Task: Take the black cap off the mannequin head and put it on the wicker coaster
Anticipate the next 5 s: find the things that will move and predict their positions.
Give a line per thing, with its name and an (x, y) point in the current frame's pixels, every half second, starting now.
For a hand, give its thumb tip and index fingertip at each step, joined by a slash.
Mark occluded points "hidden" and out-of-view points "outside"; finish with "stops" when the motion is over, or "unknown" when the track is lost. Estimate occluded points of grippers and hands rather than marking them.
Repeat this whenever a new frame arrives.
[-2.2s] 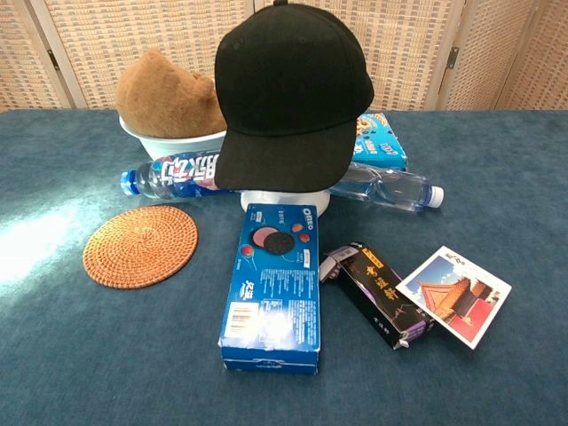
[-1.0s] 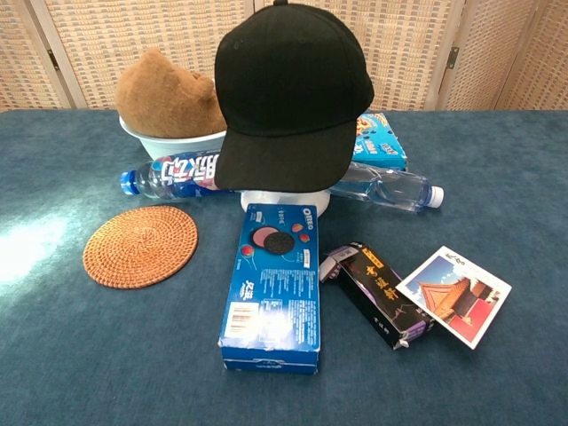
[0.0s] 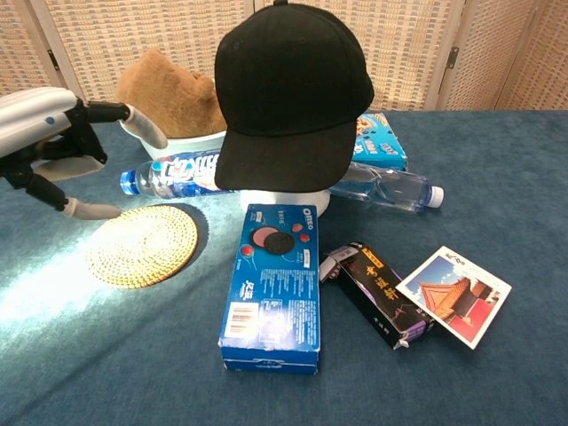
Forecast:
black baseball cap: (291, 99) (291, 99) (291, 99) (291, 95) (290, 93) (291, 85) (291, 76) (291, 65) (296, 50) (297, 37) (294, 18)
left robot hand: (120, 212)/(164, 145) (172, 206)/(207, 143) (208, 204)/(235, 148) (237, 194)/(260, 138) (250, 185)/(267, 133) (248, 163)/(261, 121) (244, 137)/(253, 106) (239, 102)/(246, 84) (248, 54)/(250, 38) (258, 8)/(256, 0) outside

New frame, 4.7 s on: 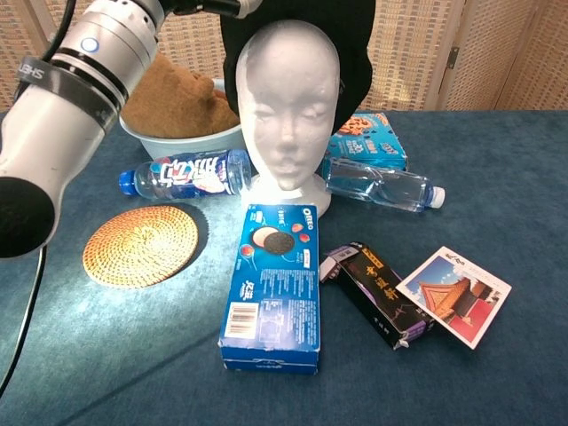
black baseball cap: (297, 31) (292, 9) (211, 6) (152, 6) (96, 16) (53, 53) (59, 116) (81, 156) (98, 177) (102, 194) (91, 210)
left robot hand: (260, 1)/(257, 0) outside outside outside outside outside outside (34, 127)/(30, 102) (40, 173)/(48, 155) (32, 227)/(64, 205) (6, 246)/(45, 188)

